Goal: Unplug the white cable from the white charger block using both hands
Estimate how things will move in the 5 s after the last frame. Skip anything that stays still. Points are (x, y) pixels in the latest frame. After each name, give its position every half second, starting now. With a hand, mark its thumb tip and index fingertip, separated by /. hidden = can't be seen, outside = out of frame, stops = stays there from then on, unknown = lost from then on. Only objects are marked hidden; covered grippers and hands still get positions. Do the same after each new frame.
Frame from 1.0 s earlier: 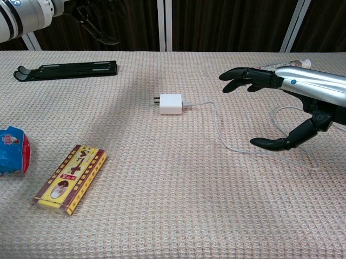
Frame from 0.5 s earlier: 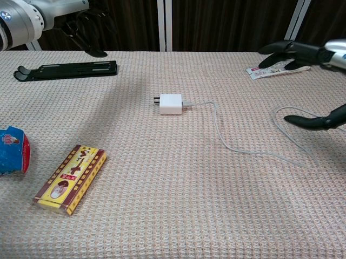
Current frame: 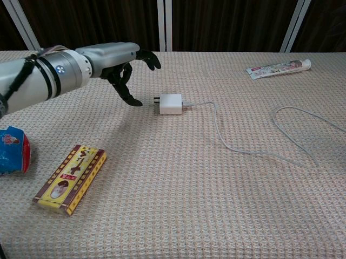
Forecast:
white charger block: (170, 104) (172, 100) (172, 99) (173, 99) (175, 96) (163, 75) (163, 69) (169, 66) (172, 64) (167, 66) (142, 80)
left robot hand: (142, 105)/(160, 68) (161, 102)/(171, 72) (165, 106)/(173, 83) (168, 106)/(175, 90) (172, 103)/(176, 87) (159, 84)/(165, 65) (159, 77)/(166, 59) (165, 74)/(171, 56) (168, 72)/(175, 53) (163, 75)/(169, 56) (139, 85)/(145, 67)
right robot hand: outside outside outside outside outside (247, 63)/(243, 38) (204, 65)/(205, 49) (188, 70)/(192, 60) (184, 69)/(190, 61) (189, 69)/(194, 63) (206, 77)/(210, 68)

